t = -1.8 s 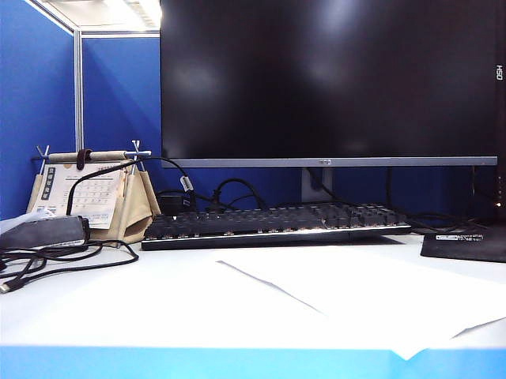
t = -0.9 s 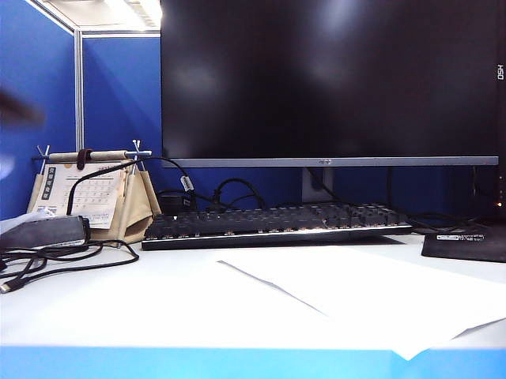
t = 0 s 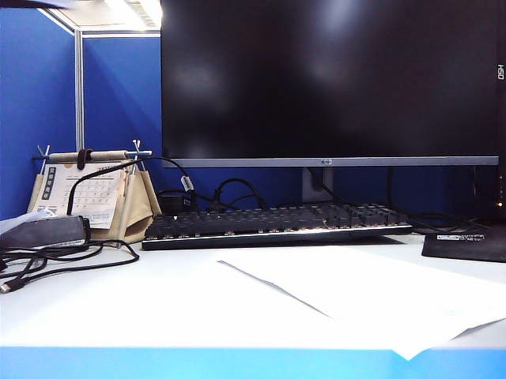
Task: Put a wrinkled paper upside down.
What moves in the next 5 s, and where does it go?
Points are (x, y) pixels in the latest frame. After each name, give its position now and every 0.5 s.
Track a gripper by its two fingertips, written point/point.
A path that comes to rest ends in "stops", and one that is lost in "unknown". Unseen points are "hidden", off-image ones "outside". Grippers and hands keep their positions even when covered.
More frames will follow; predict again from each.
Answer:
wrinkled white paper: (375, 291) (375, 291) (375, 291) (375, 291) (375, 291) (370, 290) (361, 289) (358, 289) (357, 289) (343, 287) (324, 285)
left gripper: (115, 0)/(73, 5) (136, 9)/(99, 72) (118, 57)/(75, 99) (116, 66)/(72, 102) (118, 64)/(74, 99) (119, 63)/(76, 97) (121, 60)/(78, 95) (126, 52)/(83, 87) stops
right gripper: outside (476, 88)/(504, 99) (485, 122)/(504, 140) outside outside (492, 250)/(504, 287) (477, 252)/(504, 291) outside outside (481, 270)/(503, 298) (482, 289)/(497, 301)

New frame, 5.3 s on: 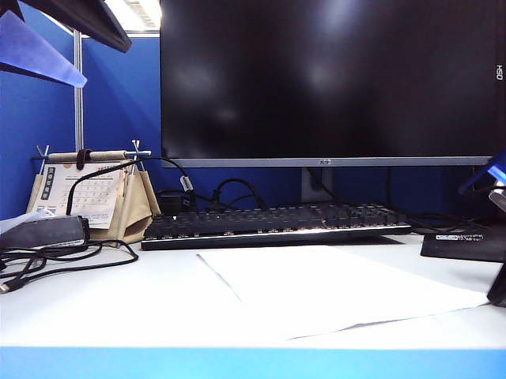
wrinkled white paper: (323, 285) (327, 284) (327, 284) (327, 284) (319, 283) (294, 281) (279, 278) (274, 277) (255, 273) (283, 249) (388, 146)
right gripper: (489, 298)/(494, 302) (477, 212)/(482, 220) (469, 216)/(504, 243) (462, 241)/(504, 278) (447, 256)/(490, 292) (419, 250)/(449, 275) (411, 219)/(420, 227) (401, 226)/(436, 270) (365, 254)/(379, 266) (385, 197)/(392, 200) (447, 29)/(453, 33)

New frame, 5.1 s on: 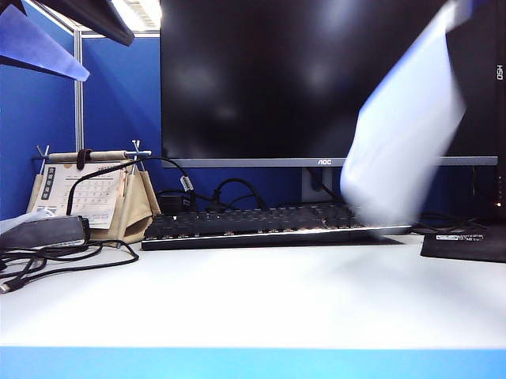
wrinkled white paper: (402, 133) (427, 162) (412, 233) (402, 264) (404, 288) (379, 283) (368, 283) stops
left gripper: (130, 42)/(86, 77) (133, 36)/(90, 72) (135, 33)/(91, 70) (138, 27)/(93, 65) (138, 27)/(92, 67) (135, 32)/(89, 76) (136, 12)/(90, 72) outside outside outside outside
right gripper: (455, 8)/(461, 12) (429, 38)/(436, 41) (384, 131)/(391, 132) (346, 175)/(353, 177) (328, 232)/(334, 233) (304, 228)/(309, 230) (290, 207)/(315, 211) (286, 186)/(313, 198) outside outside outside

